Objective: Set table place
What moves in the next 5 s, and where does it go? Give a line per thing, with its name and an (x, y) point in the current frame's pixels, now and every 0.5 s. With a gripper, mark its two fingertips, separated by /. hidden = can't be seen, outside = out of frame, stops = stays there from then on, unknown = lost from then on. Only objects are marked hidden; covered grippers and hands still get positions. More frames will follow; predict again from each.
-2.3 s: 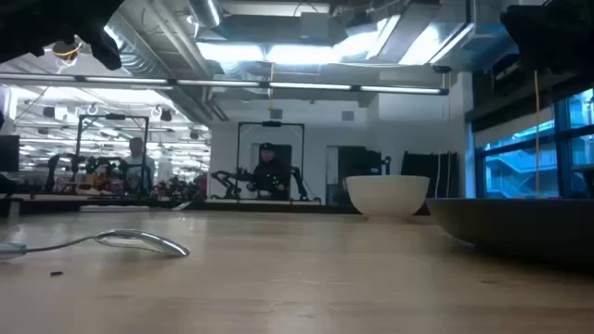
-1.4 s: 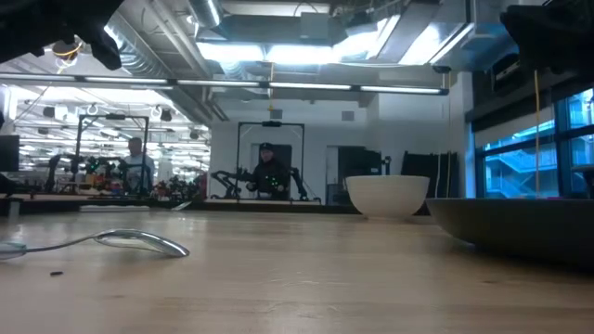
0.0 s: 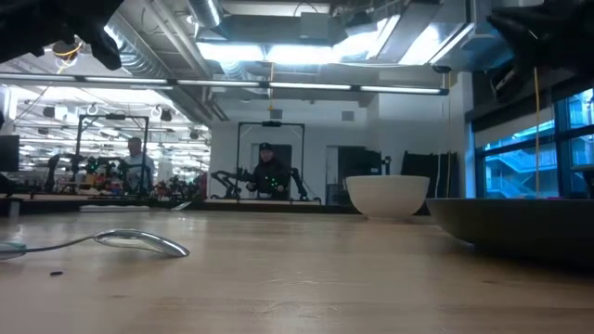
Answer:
robot's right gripper: (492, 3)/(488, 7) outside outside outside outside outside outside outside outside outside outside

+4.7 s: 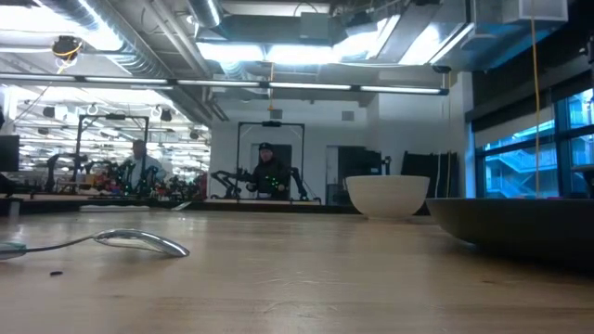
dark shallow plate: (557, 229) (557, 229) (557, 229) (557, 229) (557, 229) (557, 229) (557, 229) (557, 229) (556, 229) (555, 229) (544, 229)
robot's right gripper: outside outside (432, 29)/(445, 68) (498, 70)/(503, 103) (557, 138)/(556, 158) (563, 177)/(565, 186) (562, 190)/(565, 196) (547, 202)/(552, 207) (541, 205)/(546, 208) (535, 208)/(538, 210) (537, 217)/(539, 218)

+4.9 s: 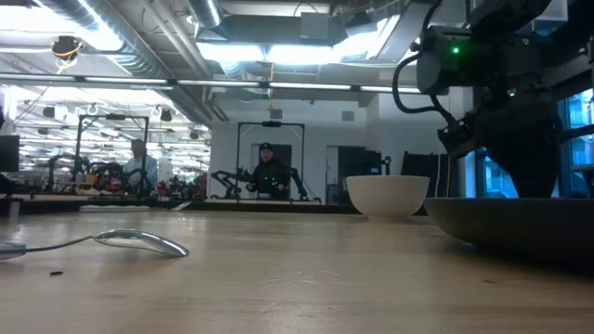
dark shallow plate: (554, 229) (501, 226) (373, 151) (346, 168) (319, 185) (305, 204) (303, 212) stops
robot's right gripper: (536, 217)/(539, 218) (530, 214)/(531, 214) (408, 147)/(408, 147) (370, 142)/(370, 142) (371, 163)/(371, 163) (383, 193)/(384, 193) (383, 193)/(387, 195) (380, 197)/(389, 200) (381, 196)/(389, 200) (381, 196)/(388, 199) (384, 190)/(390, 193)

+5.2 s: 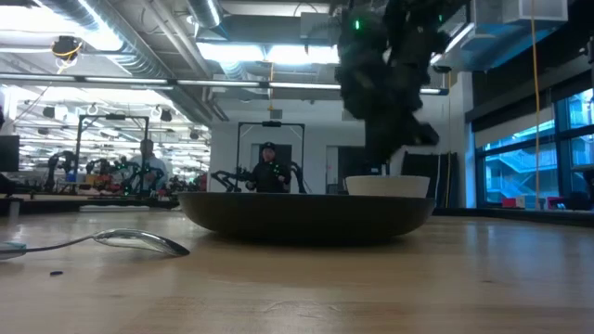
robot's right gripper: (366, 154)/(372, 159) (390, 110)/(394, 112) (379, 128)/(382, 131) (372, 152)/(376, 156) (364, 152)/(369, 156) (347, 148)/(353, 153) (367, 170)/(373, 173) (365, 174)/(371, 176) (367, 189)/(373, 190) (369, 189)/(371, 190) (369, 185)/(369, 185)

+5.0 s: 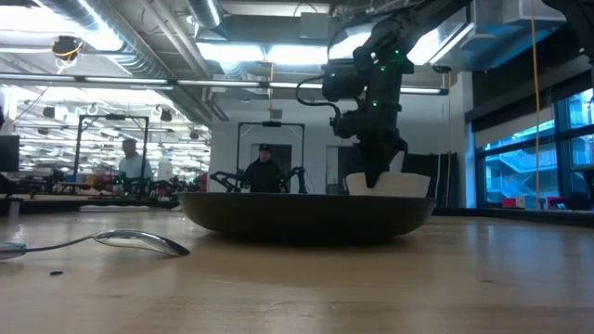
white ribbed bowl: (388, 193) (345, 141) (330, 129) (322, 127) (313, 137) (309, 156) (313, 166) (312, 175) (308, 183) stops
robot's right gripper: (369, 185)/(369, 185) (328, 124)/(328, 124) (310, 75)/(311, 75) (345, 73)/(344, 74) (346, 119)/(345, 119) (335, 128)/(334, 128) (348, 149)/(348, 149) (344, 145)/(339, 147) (342, 144)/(338, 147) (341, 144)/(338, 147) (332, 108)/(329, 112)

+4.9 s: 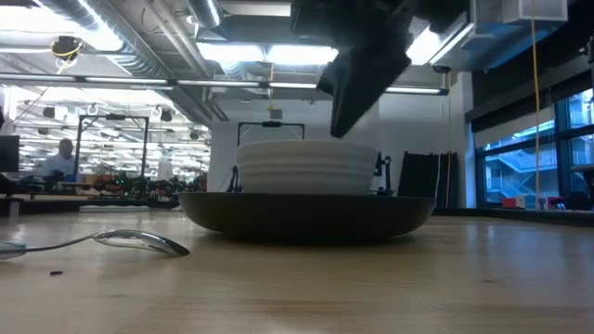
robot's left gripper: outside outside outside (153, 13)/(154, 4) (128, 67)/(130, 62) (158, 108)/(162, 105) (155, 155)/(160, 153) (137, 184)/(141, 184) (131, 204)/(133, 204) (132, 203)/(135, 203) (131, 197)/(135, 196)
robot's right gripper: (335, 120)/(332, 123) (350, 34)/(347, 40) outside outside outside outside stops

